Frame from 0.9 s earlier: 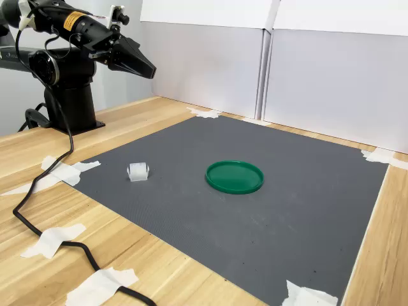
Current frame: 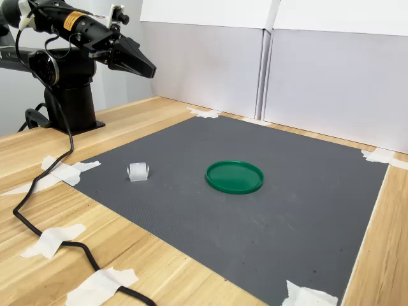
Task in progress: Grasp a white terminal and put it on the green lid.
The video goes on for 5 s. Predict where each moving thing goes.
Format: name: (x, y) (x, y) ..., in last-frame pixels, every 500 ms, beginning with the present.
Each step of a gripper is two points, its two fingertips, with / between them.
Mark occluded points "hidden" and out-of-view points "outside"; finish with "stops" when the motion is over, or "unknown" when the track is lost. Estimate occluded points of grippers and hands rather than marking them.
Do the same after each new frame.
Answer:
black robot gripper: (152, 73)/(155, 71) (153, 73)/(156, 70) (154, 73)/(157, 70) (146, 71)/(149, 69) (128, 91)/(138, 83) (124, 82)/(133, 72) (125, 99)/(132, 88) (131, 126)/(136, 114) (138, 150)/(140, 138) (140, 170)/(141, 156) (142, 183)/(142, 169)

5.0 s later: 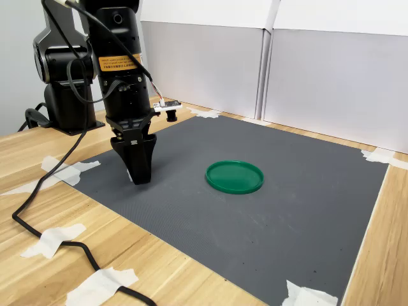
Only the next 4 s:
white terminal: (138, 171) (138, 173) (137, 152) (205, 88) (229, 143) (230, 158) (230, 166) stops
black robot gripper: (142, 183)/(142, 169) (141, 184)/(141, 174) (142, 159)/(142, 151) (208, 94)/(207, 89) (232, 151)/(228, 145) (234, 166)/(230, 159) (251, 147)/(242, 136) (252, 57)/(245, 52) (205, 38)/(202, 36)

